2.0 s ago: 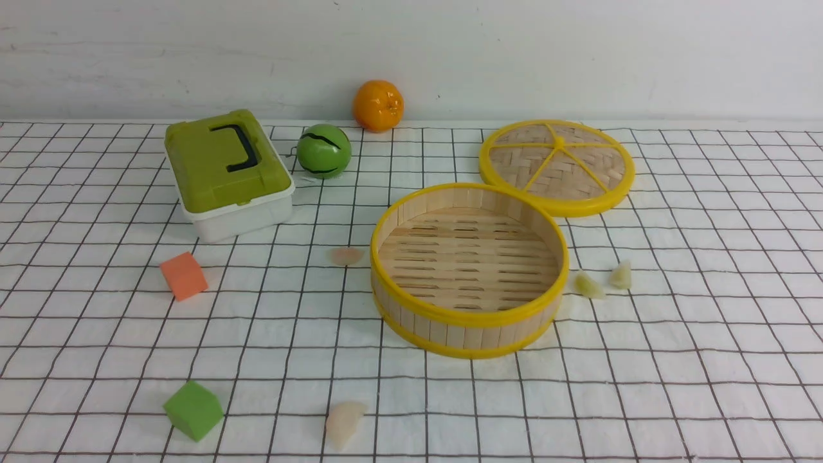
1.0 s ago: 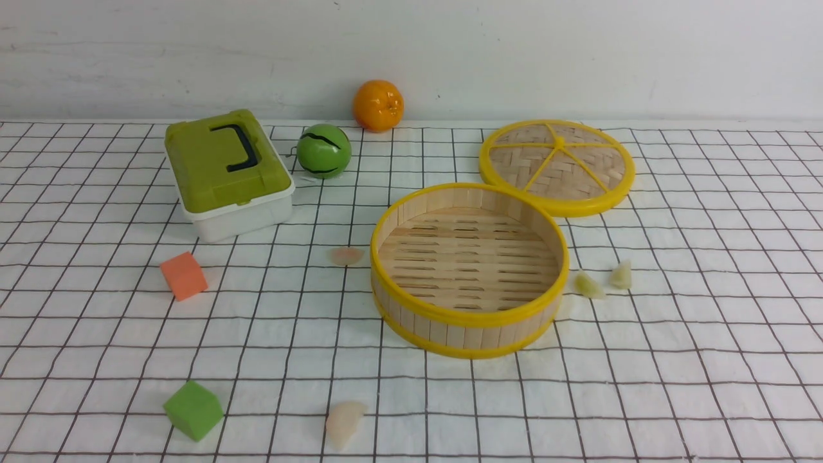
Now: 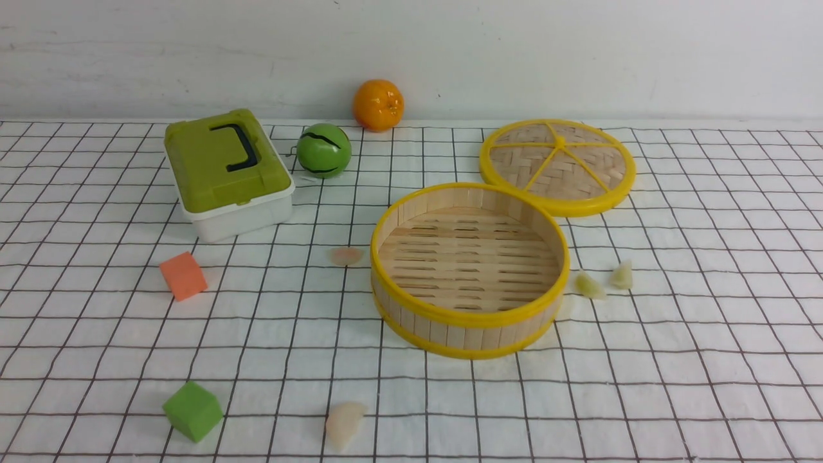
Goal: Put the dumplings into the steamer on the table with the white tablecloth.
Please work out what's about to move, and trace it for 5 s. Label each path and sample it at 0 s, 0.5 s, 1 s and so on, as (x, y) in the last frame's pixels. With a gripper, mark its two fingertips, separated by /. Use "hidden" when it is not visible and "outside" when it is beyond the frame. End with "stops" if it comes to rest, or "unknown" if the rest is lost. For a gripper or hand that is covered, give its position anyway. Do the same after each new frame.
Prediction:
pale cream dumpling: (345, 422) (345, 422) (345, 422) (345, 422) (342, 415) (410, 306) (439, 255) stops
robot's left gripper: outside outside (311, 358)/(311, 358) (325, 381)/(359, 394) (345, 396)/(361, 405) (422, 203)/(441, 207) (437, 239)/(453, 241) (399, 194)/(437, 203) (300, 206)/(332, 217) (329, 248)/(348, 262) (345, 226)/(345, 226)
robot's right gripper: outside outside outside (744, 461)/(746, 461) (741, 459)/(743, 458) (739, 458)/(742, 457) (740, 451)/(744, 449) (741, 445)/(745, 443) (740, 445)/(745, 443) (740, 440)/(746, 437) (740, 438)/(747, 434)

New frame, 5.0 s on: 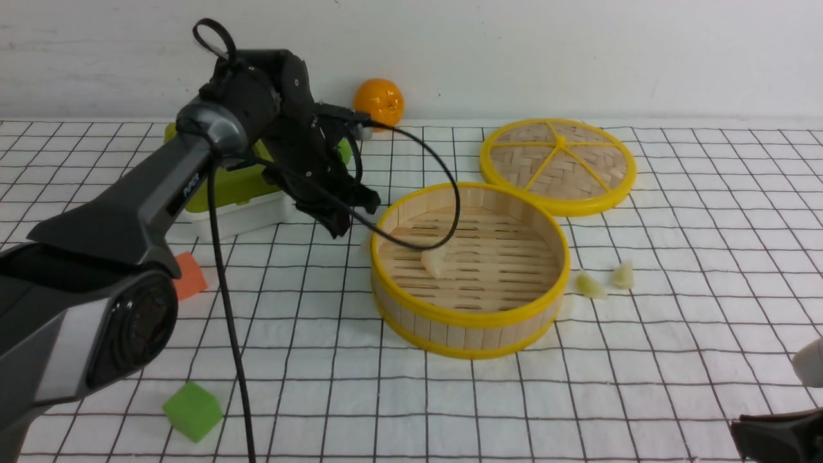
pale cream dumpling: (437, 258) (447, 260) stops
pink dumpling: hidden (372, 239) (373, 240) (355, 194) (496, 232) (473, 255) stops
yellow-rimmed bamboo steamer basket: (469, 269) (482, 270) (491, 271) stops
robot's left gripper: (345, 226)/(345, 226) (369, 225)/(397, 231) (376, 226)/(387, 229) (359, 174)/(371, 176) (501, 206)/(515, 207) (477, 235)/(491, 234) (470, 220)/(502, 216) outside (34, 137)/(34, 137) outside outside
robot's right gripper: (740, 438)/(747, 434) (740, 439)/(747, 436) (740, 440)/(748, 436) (740, 436)/(749, 432) (740, 429)/(750, 425) (736, 428)/(747, 423) (735, 429)/(746, 424) (681, 337)/(698, 335) (607, 259)/(639, 261) (606, 274)/(630, 275) (628, 216)/(644, 216)

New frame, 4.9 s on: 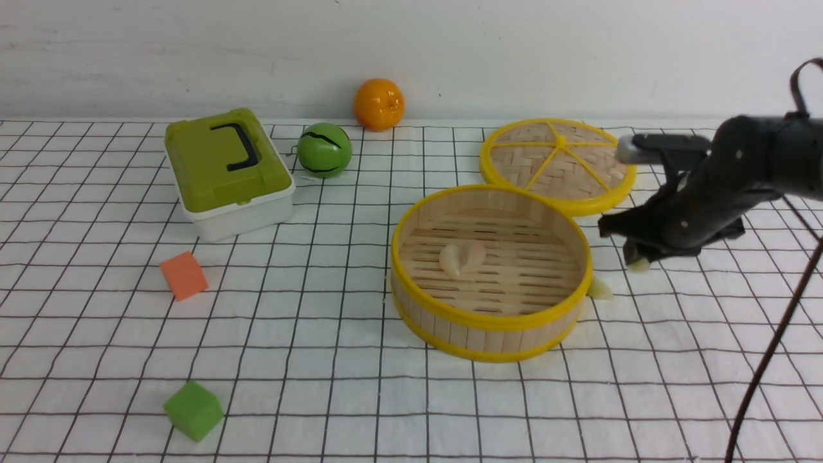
pale green dumpling: (638, 261) (575, 262) (512, 262) (504, 261) (502, 252) stops
robot's left gripper: outside outside (9, 407)/(9, 407) stops
robot's right gripper: (625, 257)/(641, 257) (518, 249)/(533, 248) (496, 256)/(511, 256) (477, 248)/(513, 248) (627, 213)/(668, 194) (595, 287)/(618, 269) (590, 293)/(599, 287) (579, 198)/(590, 193) (513, 229)/(523, 225) (507, 253)/(518, 251) (513, 256)/(523, 253)

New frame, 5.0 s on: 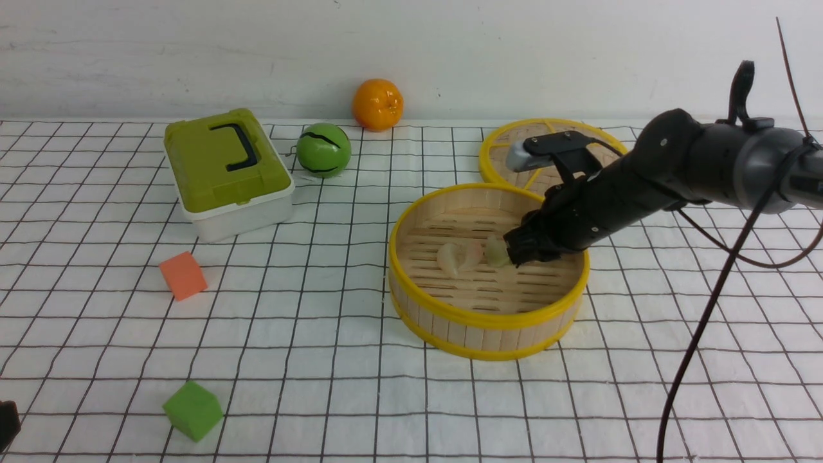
robot's left gripper: (6, 406)/(9, 407) (6, 406)/(10, 407) (8, 403)/(13, 404) (2, 408)/(9, 409) (1, 410)/(8, 412) outside/(9, 412) outside/(11, 412) outside/(12, 412) outside outside outside
robot's right gripper: (513, 256)/(523, 253) (507, 249)/(534, 243) (720, 26)/(748, 20) outside outside outside outside outside stops

